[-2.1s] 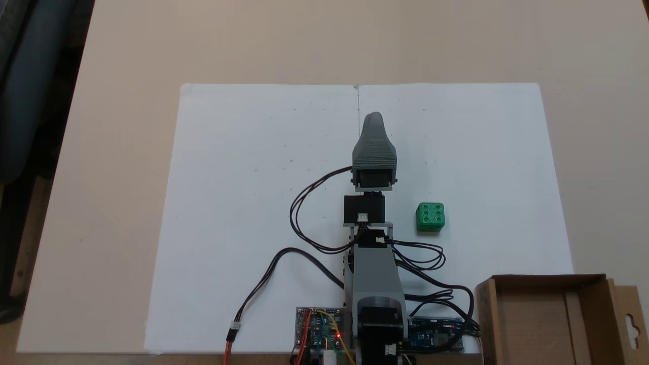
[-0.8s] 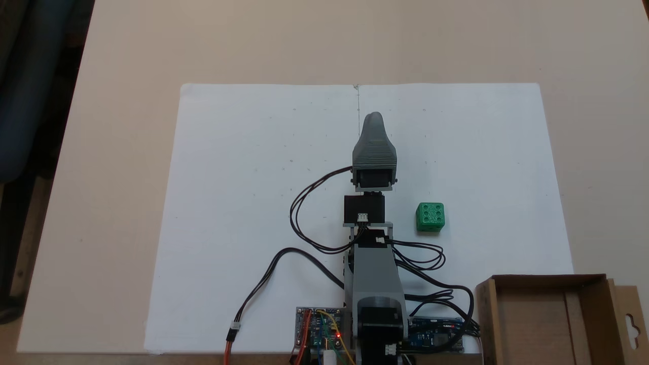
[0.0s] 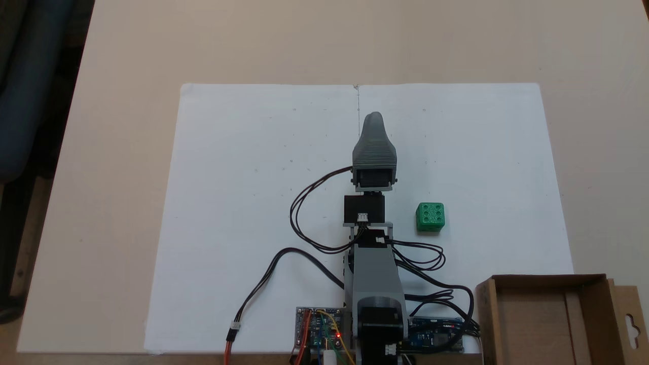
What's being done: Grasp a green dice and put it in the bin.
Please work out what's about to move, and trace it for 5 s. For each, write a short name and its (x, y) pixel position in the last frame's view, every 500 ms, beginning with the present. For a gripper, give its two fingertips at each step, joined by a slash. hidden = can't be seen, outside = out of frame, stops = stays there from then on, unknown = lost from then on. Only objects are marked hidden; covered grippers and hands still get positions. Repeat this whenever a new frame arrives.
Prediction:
gripper: (377, 122)/(372, 119) (373, 105)/(369, 115) (373, 59)/(369, 89) (374, 65)/(371, 105) (381, 126)/(383, 166) (400, 129)/(401, 167) (427, 135)/(427, 174) (460, 160)/(455, 199) (447, 166)/(446, 205) (441, 168)/(443, 206) (438, 161)/(442, 198)

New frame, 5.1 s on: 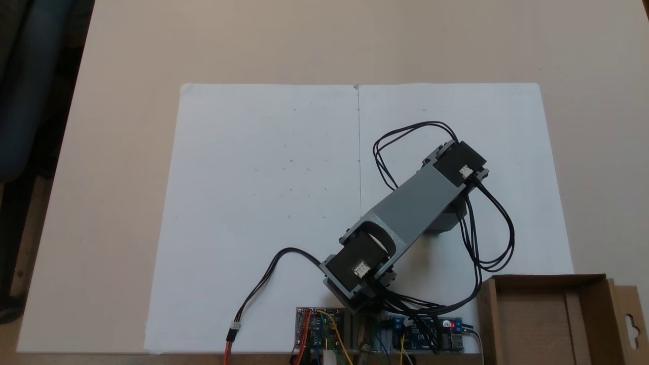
gripper: (437, 162)/(441, 199) (439, 160)/(442, 197) (442, 161)/(444, 198) (445, 159)/(447, 195) (449, 169)/(449, 205) (446, 173)/(446, 208) (445, 176)/(444, 210) (447, 175)/(446, 209) (445, 177)/(445, 211) stops

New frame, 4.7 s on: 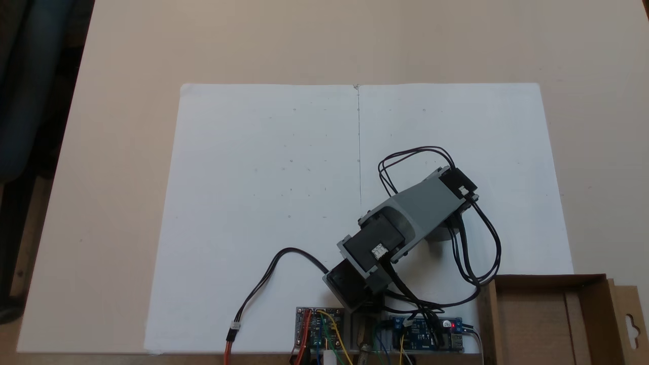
gripper: (446, 176)/(446, 208) (446, 188)/(446, 211) (447, 192)/(446, 209) (506, 142)/(496, 159) (613, 200)/(589, 209) (646, 300)/(618, 300) (628, 325)/(601, 324) outside/(606, 312) outside/(615, 138) (479, 13)/(463, 51) (392, 45)/(387, 82)

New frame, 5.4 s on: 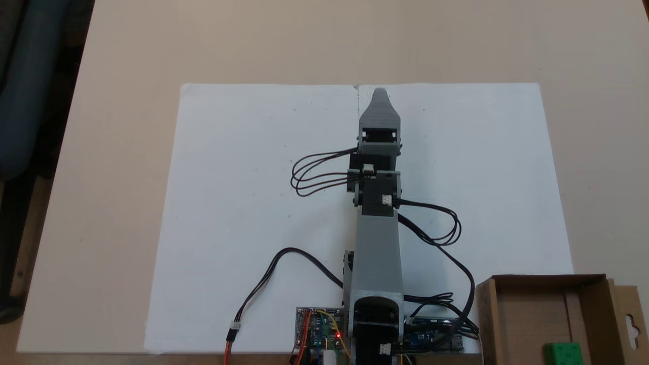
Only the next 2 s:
gripper: (378, 75)/(375, 106) (374, 101)/(372, 126) (380, 98)/(377, 111) (381, 119)/(379, 118) (379, 121)/(376, 119)

